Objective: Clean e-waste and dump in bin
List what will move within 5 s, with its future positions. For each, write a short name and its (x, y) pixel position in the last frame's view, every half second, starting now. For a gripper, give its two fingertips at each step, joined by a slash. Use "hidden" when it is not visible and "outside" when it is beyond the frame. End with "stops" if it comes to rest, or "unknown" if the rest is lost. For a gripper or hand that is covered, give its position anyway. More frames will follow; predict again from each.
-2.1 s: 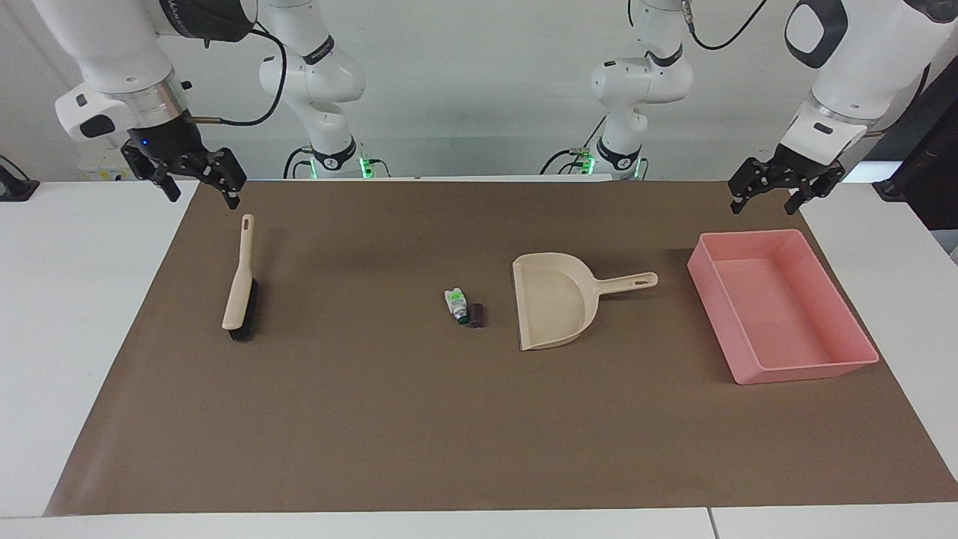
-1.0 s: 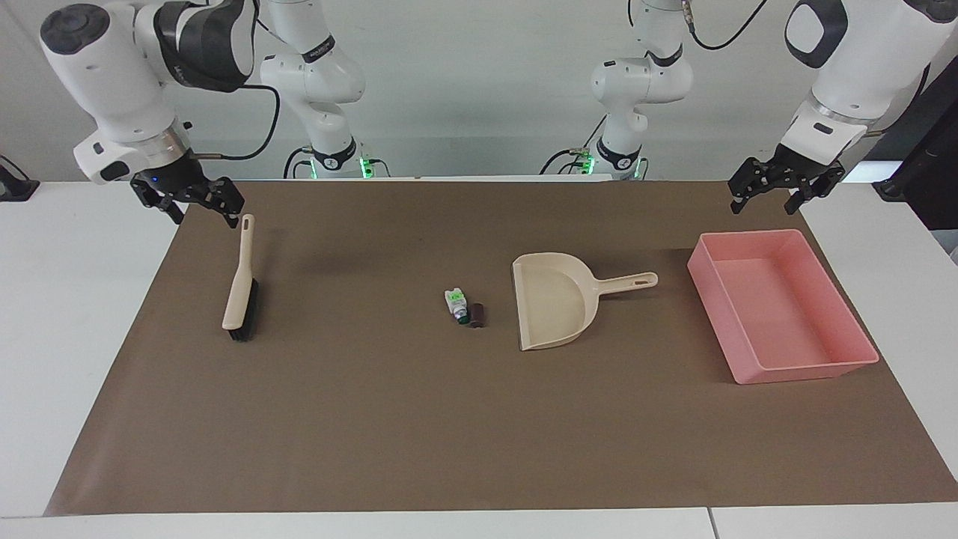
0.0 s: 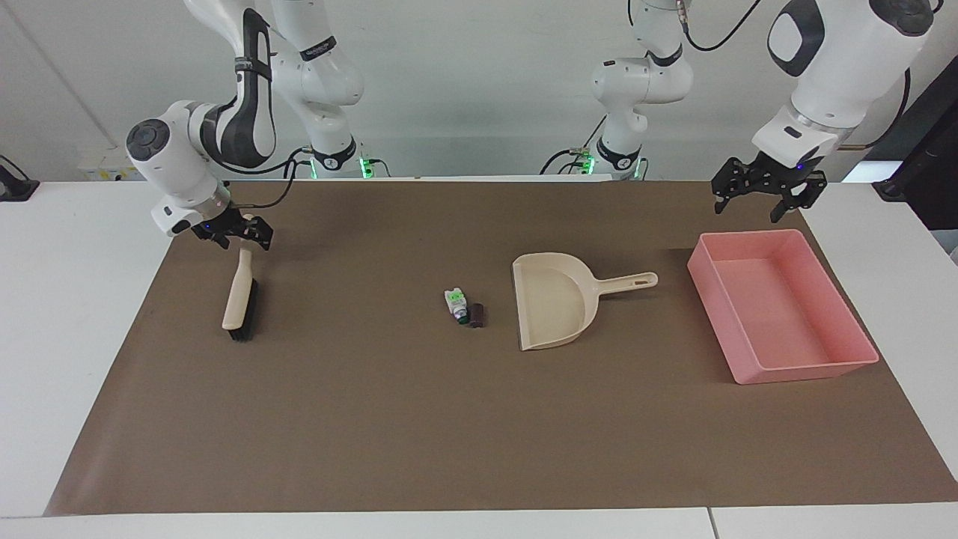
beige hand brush: (241, 286) (241, 286) (241, 286) (241, 286) (263, 279) (328, 281) (387, 303) (415, 310) (460, 298) (513, 288) (470, 281)
green and grey push-button switch: (457, 304) (457, 304) (457, 304) (457, 304) (457, 304) (457, 304) (457, 304) (457, 304) (474, 302) (531, 298) (558, 294)
small black component: (476, 314) (476, 314) (476, 314) (476, 314) (476, 314) (476, 314) (476, 314) (476, 314) (488, 316) (543, 312) (571, 308)
robot's left gripper: (723, 209)/(775, 217) (698, 234)/(741, 261) (655, 263)/(677, 298) (630, 264)/(645, 298) (613, 266)/(630, 299) (610, 268)/(626, 298) (611, 279)/(616, 291) (610, 279)/(615, 290) (603, 273)/(607, 285) stops
robot's right gripper: (228, 247)/(266, 248) (236, 248)/(265, 249) (239, 249)/(264, 249) (248, 249)/(258, 249) (265, 233)/(277, 234) (318, 230)/(330, 230) (378, 262)/(389, 260) (396, 265)/(407, 263) (442, 256)/(452, 254) (505, 247)/(514, 243) (511, 230)/(521, 226)

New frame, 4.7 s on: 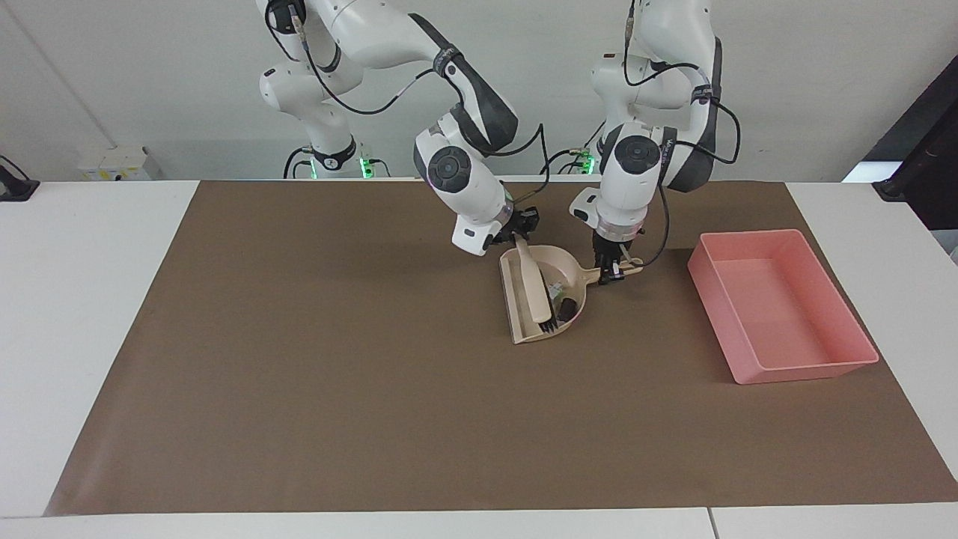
beige hand brush: (534, 281) (424, 281) (317, 281) (241, 288) (234, 290) (240, 288) (246, 285) stops
beige dustpan: (549, 290) (558, 287) (572, 284) (619, 280) (703, 290) (767, 284) (811, 279) (830, 279) (843, 276) (847, 274) (825, 273)
green and grey push-button switch: (555, 295) (559, 293) (570, 292) (621, 290) (710, 297) (777, 289) (824, 284) (808, 290) (758, 295) (728, 296) (728, 296)
small black component: (567, 308) (574, 308) (587, 308) (640, 307) (728, 312) (796, 303) (844, 296) (826, 296) (775, 311) hidden hidden
robot's left gripper: (599, 271)/(603, 283) (604, 273)/(607, 285) (622, 278)/(626, 290) (678, 268)/(684, 281) (754, 268)/(764, 280) (835, 250)/(849, 261) (878, 244)/(890, 256) (898, 241)/(909, 254) (911, 220)/(925, 232) (910, 216)/(923, 229) (902, 222)/(915, 235)
robot's right gripper: (516, 242)/(526, 238) (477, 224)/(488, 222) (311, 236)/(323, 236) (240, 247)/(251, 247) (236, 251)/(247, 251) (239, 250)/(250, 249) (229, 249)/(255, 248) (176, 252)/(227, 253) (160, 207)/(212, 217) (172, 201)/(225, 211) (179, 199)/(233, 207)

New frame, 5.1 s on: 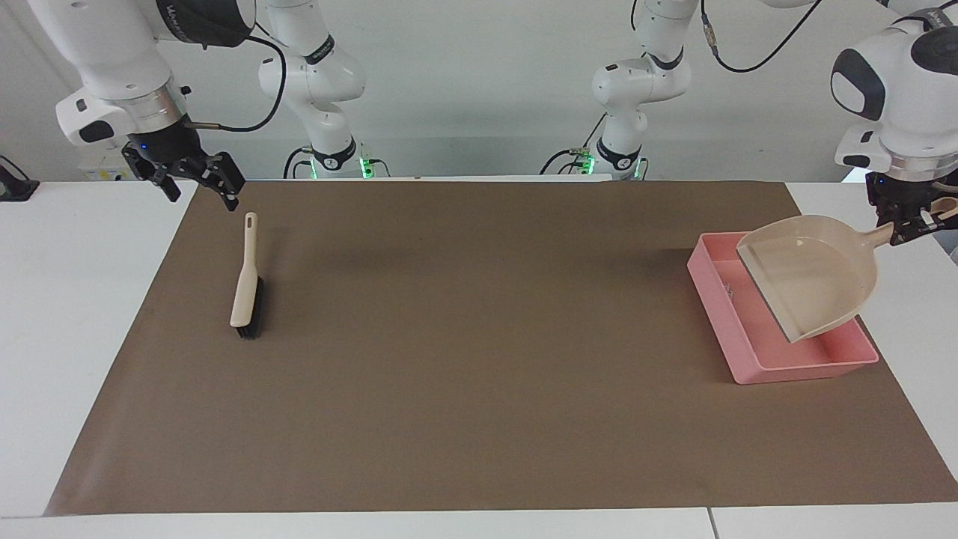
beige dustpan: (814, 273) (750, 279) (645, 286) (603, 294) (581, 298) stops
robot's left gripper: (891, 225)/(903, 238) (825, 248)/(833, 261) (707, 262)/(711, 275) (641, 279)/(643, 291) (633, 286)/(634, 298) (635, 273)/(639, 305) (682, 270)/(697, 306) (719, 259)/(749, 291) (738, 237)/(784, 261) (747, 220)/(798, 232) (754, 201)/(805, 205)
robot's right gripper: (177, 197)/(231, 206) (178, 180)/(232, 188) (184, 183)/(240, 189) stops

